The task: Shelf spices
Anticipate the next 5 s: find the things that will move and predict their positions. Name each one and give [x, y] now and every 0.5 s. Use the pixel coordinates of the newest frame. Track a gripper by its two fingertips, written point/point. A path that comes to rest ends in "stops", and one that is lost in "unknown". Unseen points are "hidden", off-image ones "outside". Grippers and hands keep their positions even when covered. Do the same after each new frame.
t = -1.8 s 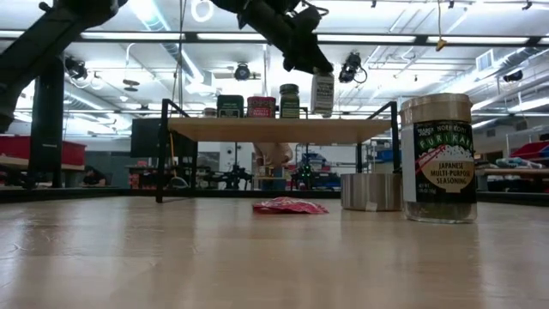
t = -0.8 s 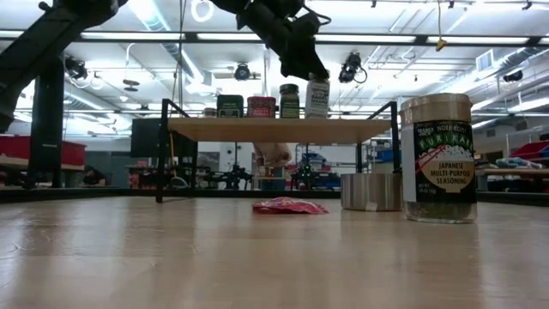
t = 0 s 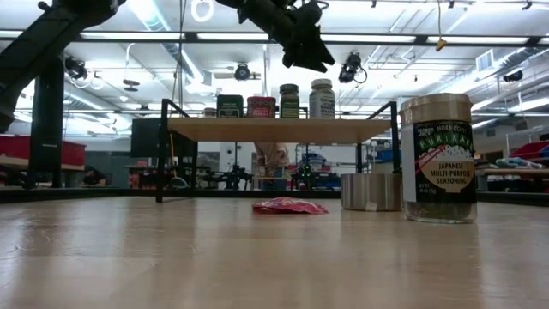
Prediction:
robot's left gripper: [327, 70]/[334, 62] [332, 72]/[333, 71] [325, 96]/[325, 96] [326, 109]/[326, 109] [323, 110]/[323, 110] [321, 111]/[321, 111] [347, 80]/[347, 80] [349, 86]/[350, 86] [336, 99]/[336, 99] [330, 103]/[330, 103] [337, 12]/[337, 12]

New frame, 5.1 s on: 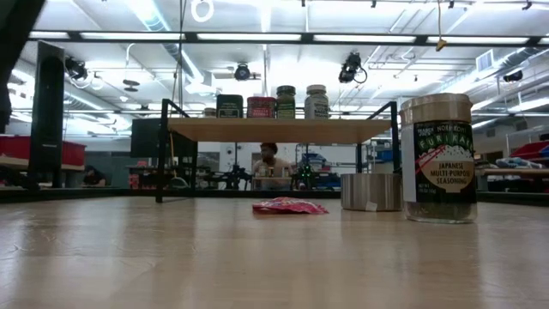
robot's right gripper: outside [342, 23]/[342, 23] [339, 82]/[339, 82] [339, 100]/[339, 100] [327, 119]/[327, 119] [320, 116]/[320, 116] [326, 103]/[326, 103] [348, 11]/[348, 11] outside [407, 10]/[399, 20] [454, 28]/[418, 62]

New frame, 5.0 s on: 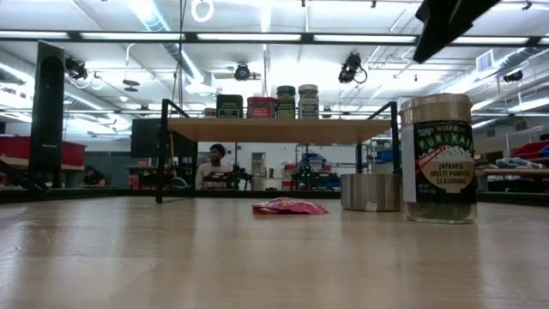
furikake seasoning jar: [438, 159] [438, 159] [438, 159] [436, 140] [398, 60] [353, 5] [353, 15] [355, 28] [340, 70] [345, 88] [345, 90]
robot's right gripper: [454, 28]/[418, 62] [457, 89]/[420, 108] [454, 125]/[416, 136] [454, 116]/[419, 131] [412, 25]/[388, 45] outside outside/[357, 10] [355, 14]/[356, 24] [339, 51]/[339, 60] [342, 71]/[344, 79] [343, 72]/[345, 82]

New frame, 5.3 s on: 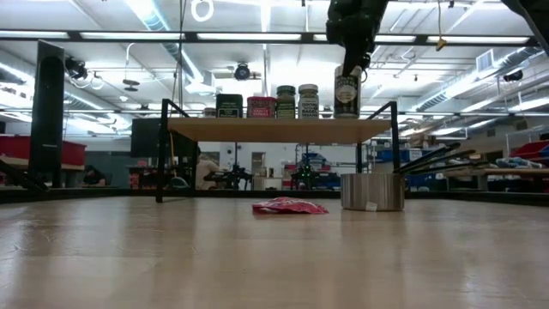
furikake seasoning jar: [347, 93] [347, 93] [345, 97] [342, 102] [340, 104] stops
robot's right gripper: [344, 76]/[346, 85] [344, 75]/[346, 85] [341, 86]/[343, 95] [338, 91]/[338, 99] [337, 91]/[336, 98] stops

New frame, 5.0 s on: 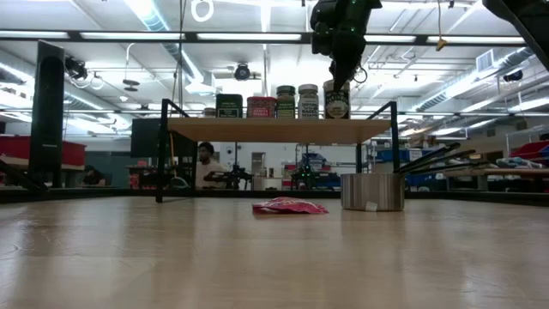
robot's right gripper: [336, 90]/[334, 97] [335, 90]/[334, 97] [334, 88]/[333, 96] [335, 87]/[335, 97] [323, 60]/[325, 69] outside outside outside [315, 59]/[315, 59] [321, 94]/[321, 94] [331, 104]/[331, 104]

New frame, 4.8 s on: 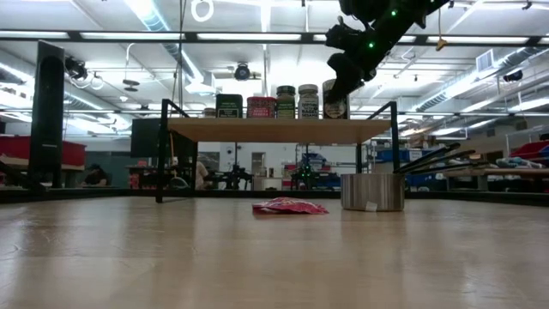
robot's left gripper: outside outside outside [215, 45]/[215, 45] [226, 75]/[226, 75] [226, 96]/[226, 96] [228, 107]/[228, 107] [233, 117]/[233, 117] [232, 119]/[232, 119] [225, 107]/[225, 107] [212, 109]/[212, 109]
robot's right gripper: [328, 102]/[328, 102] [333, 106]/[333, 106] [312, 56]/[312, 56] outside outside outside stops

